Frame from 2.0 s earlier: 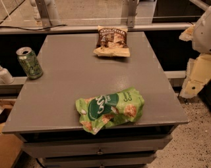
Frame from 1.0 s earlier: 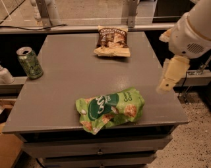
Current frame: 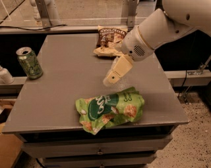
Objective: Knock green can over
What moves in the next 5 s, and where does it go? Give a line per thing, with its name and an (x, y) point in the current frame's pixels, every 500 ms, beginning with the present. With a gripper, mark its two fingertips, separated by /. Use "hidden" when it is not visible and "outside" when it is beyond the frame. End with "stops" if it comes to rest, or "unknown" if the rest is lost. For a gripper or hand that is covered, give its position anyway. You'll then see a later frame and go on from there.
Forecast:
green soda can: (30, 63) (30, 63) (30, 63) (30, 63) (30, 63) (30, 63) (30, 63) (27, 64) (23, 68) (30, 64) (49, 52)
robot gripper: (106, 83)/(116, 48) (101, 83)/(110, 49) (88, 83)/(95, 52) (70, 83)/(79, 51) (51, 83)/(64, 51) (35, 82)/(50, 50) (22, 82)/(38, 49) (15, 80)/(28, 54) (15, 75)/(21, 61) (22, 71)/(29, 58) (42, 60)/(48, 48)

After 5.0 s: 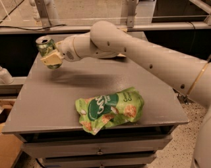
green soda can: (49, 52) (64, 45) (73, 44) (78, 57) (82, 65) (84, 71) (84, 73) (82, 73) stops
robot gripper: (42, 60)/(48, 48) (58, 54)/(63, 42) (70, 56)/(74, 45) (79, 68)/(81, 56) (84, 77)/(85, 64) (87, 82)/(87, 69) (87, 84)/(87, 71) (88, 90)/(86, 65) (88, 92)/(87, 62) (90, 91)/(89, 61) (91, 90)/(91, 60)

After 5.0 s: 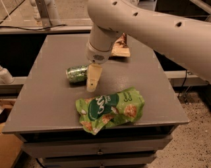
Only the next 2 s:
robot gripper: (91, 90)/(91, 60) (98, 85)/(101, 55) (105, 81)/(110, 49) (114, 76)/(124, 44) (125, 72)/(146, 37)

